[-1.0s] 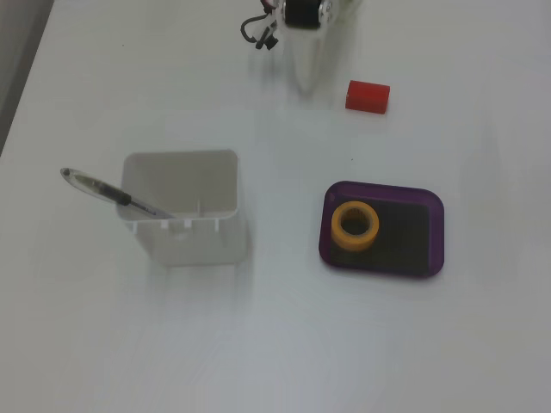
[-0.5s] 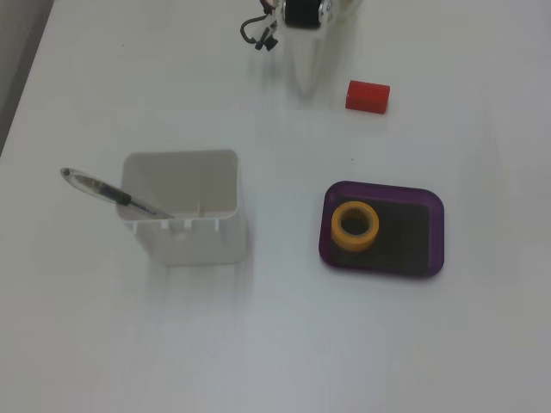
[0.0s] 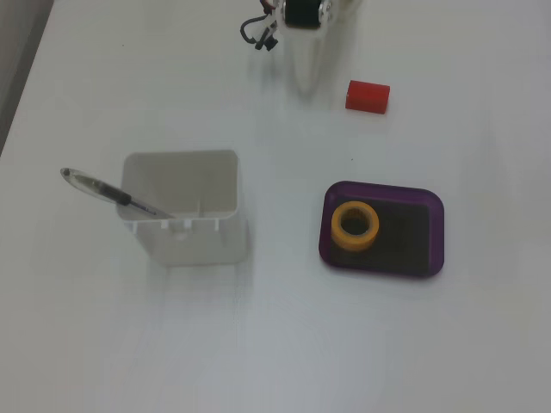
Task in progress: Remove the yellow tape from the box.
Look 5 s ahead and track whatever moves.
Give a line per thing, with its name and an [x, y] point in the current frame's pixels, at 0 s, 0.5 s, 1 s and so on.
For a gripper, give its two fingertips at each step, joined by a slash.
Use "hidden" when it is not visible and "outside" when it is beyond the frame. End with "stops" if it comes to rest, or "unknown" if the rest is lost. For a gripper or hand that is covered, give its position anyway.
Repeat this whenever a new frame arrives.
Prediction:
gripper: [307, 84]/[307, 84] [307, 84]/[306, 85] [304, 78]/[304, 78] [302, 71]/[302, 71] [302, 64]/[303, 67] [353, 110]/[363, 125] [361, 177]/[370, 194] [360, 187]/[370, 205] [336, 192]/[342, 211] [351, 191]/[359, 210] [352, 200]/[360, 218]

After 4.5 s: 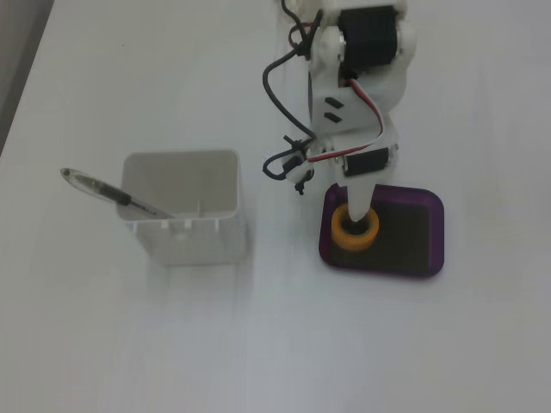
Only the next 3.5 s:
yellow tape roll: [355, 226] [357, 225] [359, 224] [350, 194] [332, 150] [333, 140] [333, 143] [332, 145]
gripper: [351, 191]/[359, 210] [352, 200]/[360, 218] [354, 207]/[355, 210] [359, 186]/[359, 187] [338, 129]/[338, 129] [329, 127]/[329, 127] [329, 117]/[334, 131] [329, 47]/[333, 52]

